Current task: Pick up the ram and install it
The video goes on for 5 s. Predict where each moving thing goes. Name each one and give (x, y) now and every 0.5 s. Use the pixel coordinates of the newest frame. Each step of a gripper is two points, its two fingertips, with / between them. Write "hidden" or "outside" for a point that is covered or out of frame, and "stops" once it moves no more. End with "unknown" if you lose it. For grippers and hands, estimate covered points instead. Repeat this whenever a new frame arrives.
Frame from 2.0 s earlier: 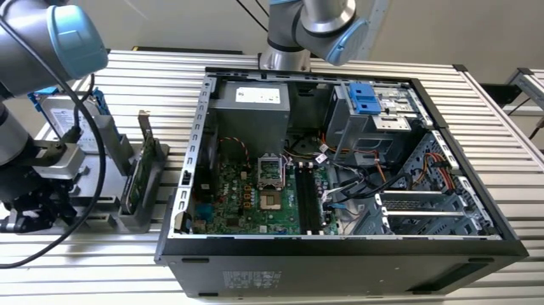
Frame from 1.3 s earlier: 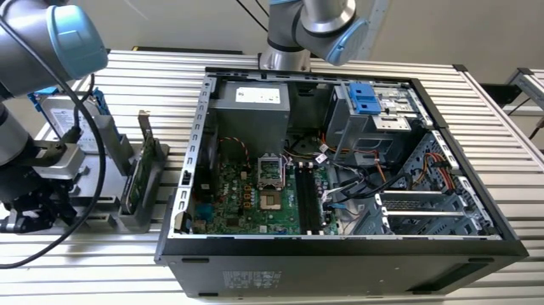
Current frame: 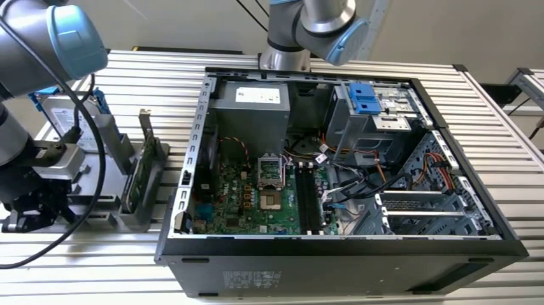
gripper: (69, 223)/(69, 223) (69, 224)/(69, 224) (69, 224)/(69, 224) (69, 224)/(69, 224) (69, 224)/(69, 224) (69, 223)/(69, 223) (67, 222)/(67, 222) (66, 221)/(66, 221) (63, 219)/(63, 219) (62, 217)/(62, 217) (60, 215)/(60, 215)

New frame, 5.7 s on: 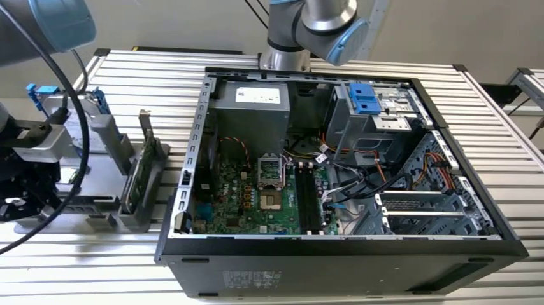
RAM stick: (56, 208) (55, 207) (54, 205) (52, 204) (52, 203) (51, 203) (50, 202) (49, 201) (48, 200) stops
gripper: (58, 214)/(58, 214) (57, 212)/(57, 212) (55, 211)/(55, 211) (54, 210)/(54, 210) (54, 210)/(54, 210) (53, 209)/(53, 209) (53, 209)/(53, 209) (51, 207)/(51, 207) (49, 206)/(49, 206) (48, 204)/(48, 204) (46, 203)/(46, 203)

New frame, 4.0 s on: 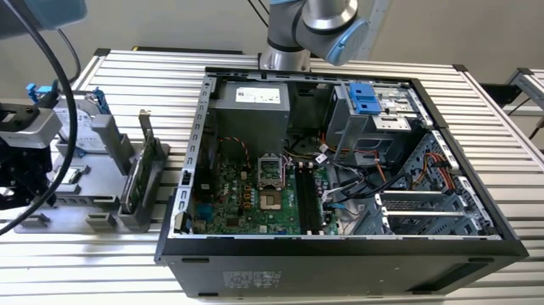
RAM stick: (48, 200) (47, 199) (46, 198) (45, 197) (44, 196) (43, 194) (41, 193) (40, 191) (38, 190) stops
gripper: (49, 206)/(49, 206) (48, 204)/(48, 204) (46, 203)/(46, 203) (45, 201)/(45, 201) (44, 200)/(44, 200) (43, 199)/(43, 199) (41, 198)/(41, 198) (40, 197)/(40, 197) (39, 196)/(39, 196) stops

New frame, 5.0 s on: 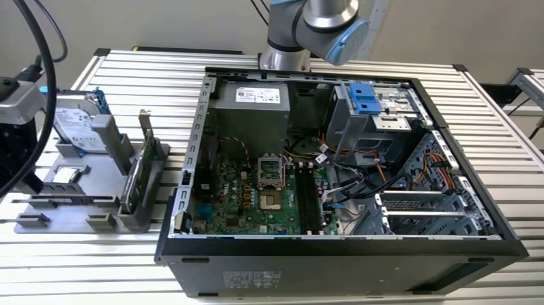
RAM stick: (36, 188) (35, 187) (34, 186) (33, 185) (32, 184) (30, 182) (28, 180) (27, 178) (25, 176) (23, 174) (21, 172)
gripper: (36, 193)/(36, 193) (34, 192)/(34, 192) (33, 191)/(33, 191) (32, 190)/(32, 190) (31, 189)/(31, 189) (30, 187)/(30, 187) (28, 186)/(28, 186) (26, 184)/(26, 184) (23, 181)/(23, 181) (20, 179)/(20, 179) (18, 177)/(18, 177)

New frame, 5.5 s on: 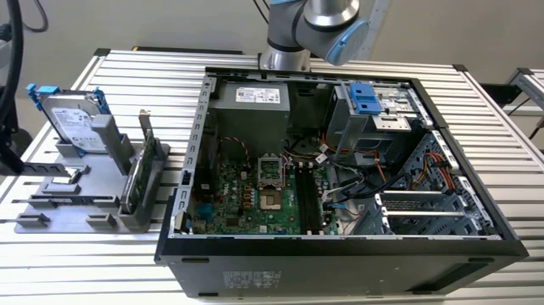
RAM stick: (19, 169) (17, 167) (15, 165) (13, 162) (11, 160) (9, 158) (8, 156) (5, 154) (3, 151) (2, 149) (1, 147)
gripper: (16, 175)/(16, 175) (14, 172)/(14, 172) (13, 170)/(13, 170) (11, 168)/(11, 168) (9, 166)/(9, 166) (6, 164)/(6, 164) (4, 161)/(4, 161) (1, 159)/(1, 159) outside outside outside

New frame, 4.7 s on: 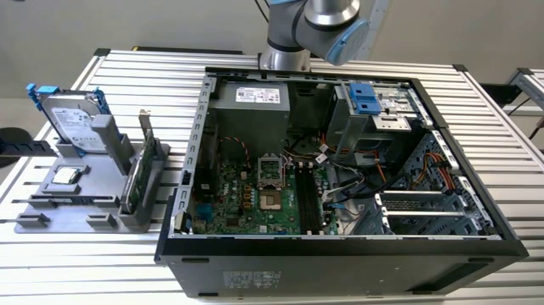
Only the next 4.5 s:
RAM stick: (1, 148) (1, 146) (0, 144) (0, 142) (0, 140) (0, 138) (0, 136) (0, 133) stops

